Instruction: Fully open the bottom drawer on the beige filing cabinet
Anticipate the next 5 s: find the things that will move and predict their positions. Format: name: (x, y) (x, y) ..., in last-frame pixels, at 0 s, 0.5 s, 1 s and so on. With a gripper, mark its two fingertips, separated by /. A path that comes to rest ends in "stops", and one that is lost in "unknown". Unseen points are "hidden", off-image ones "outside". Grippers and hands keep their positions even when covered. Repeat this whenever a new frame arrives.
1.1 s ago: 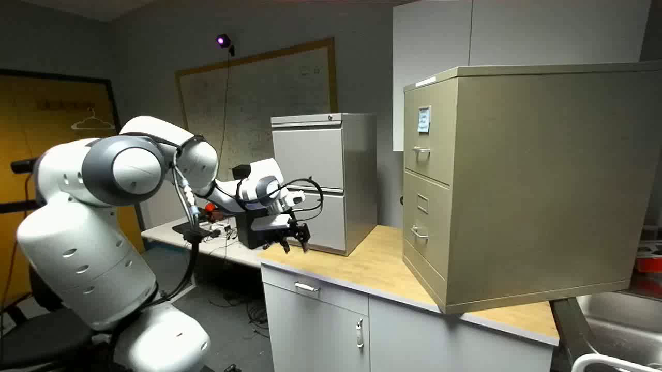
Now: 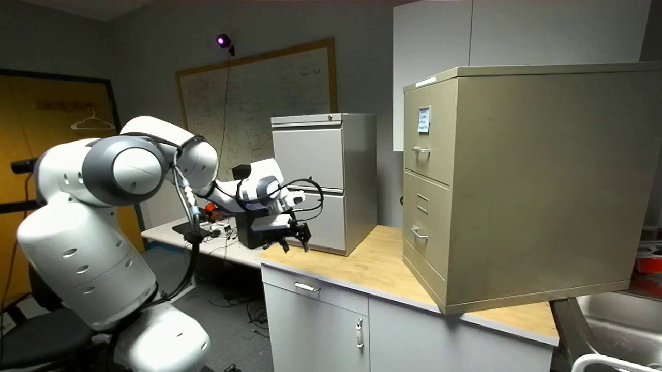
gripper: (307, 249)/(289, 250) (313, 241)/(294, 241) (331, 218)/(314, 212) (358, 215)/(345, 202) (388, 220)/(381, 201) (404, 229)/(404, 209) (418, 247)/(420, 226) (419, 257)/(421, 237) (422, 250)/(420, 238) (419, 245)/(418, 240) (409, 246)/(407, 241)

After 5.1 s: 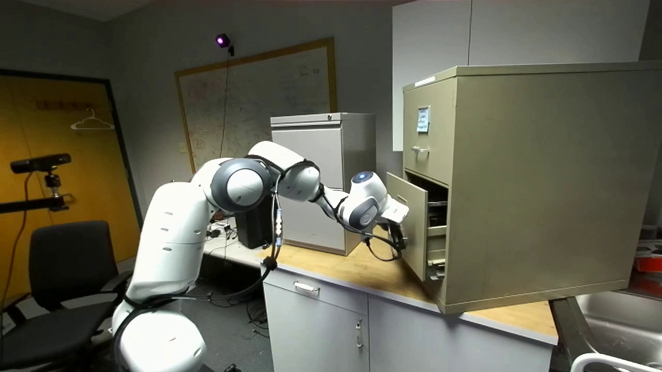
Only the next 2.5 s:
beige filing cabinet drawer: (415, 228) (404, 231) (394, 234) (383, 236) (374, 238) (370, 239)
gripper: (404, 246)/(403, 241) (382, 247)/(381, 246) (352, 250)/(352, 249) (323, 252)/(323, 251) (307, 255)/(307, 253) (299, 258)/(298, 247)

